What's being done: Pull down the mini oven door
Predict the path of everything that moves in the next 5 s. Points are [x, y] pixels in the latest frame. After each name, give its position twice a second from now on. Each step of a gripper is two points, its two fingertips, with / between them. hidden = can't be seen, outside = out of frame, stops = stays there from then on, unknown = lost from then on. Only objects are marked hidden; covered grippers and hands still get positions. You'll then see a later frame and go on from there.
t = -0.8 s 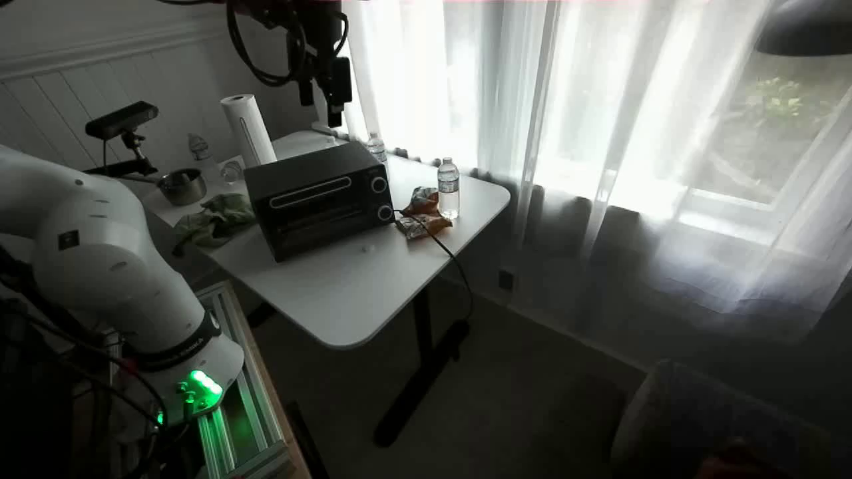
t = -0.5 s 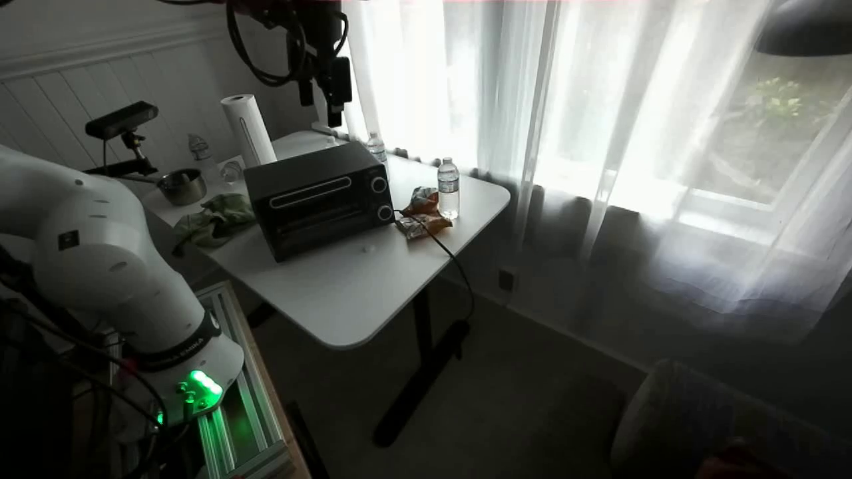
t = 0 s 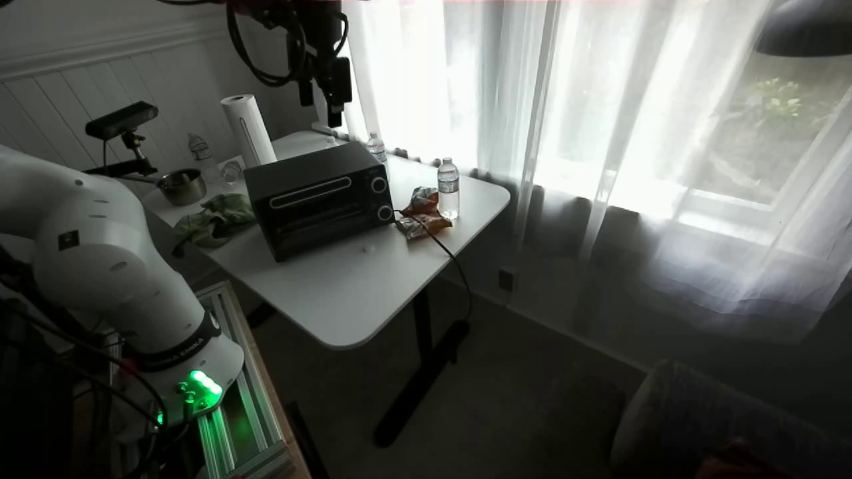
gripper: [335, 126]/[310, 107] [335, 126]/[310, 107] [319, 127]/[296, 111] [304, 149]/[287, 136] [320, 176]/[306, 160] [321, 179]/[307, 163] [329, 191]/[317, 173] [336, 204]/[328, 183] [340, 209]/[333, 188] [343, 217]/[337, 195] [344, 234]/[340, 210]

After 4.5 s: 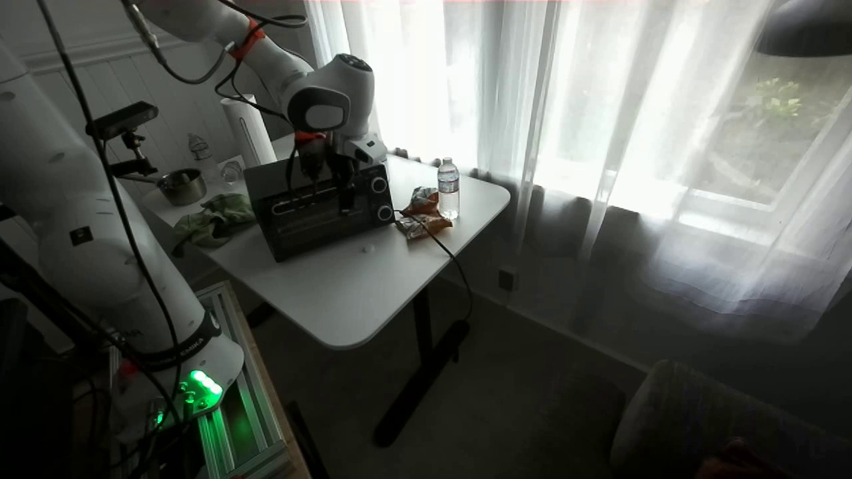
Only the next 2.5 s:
mini oven door: [319, 216] [323, 225] [326, 234] [329, 243] [334, 257] [334, 257]
gripper: [343, 216]/[337, 194] [344, 233]/[340, 209] [346, 249]/[343, 221] [352, 269]/[348, 237] [359, 278]/[356, 247] [351, 251]/[347, 228]

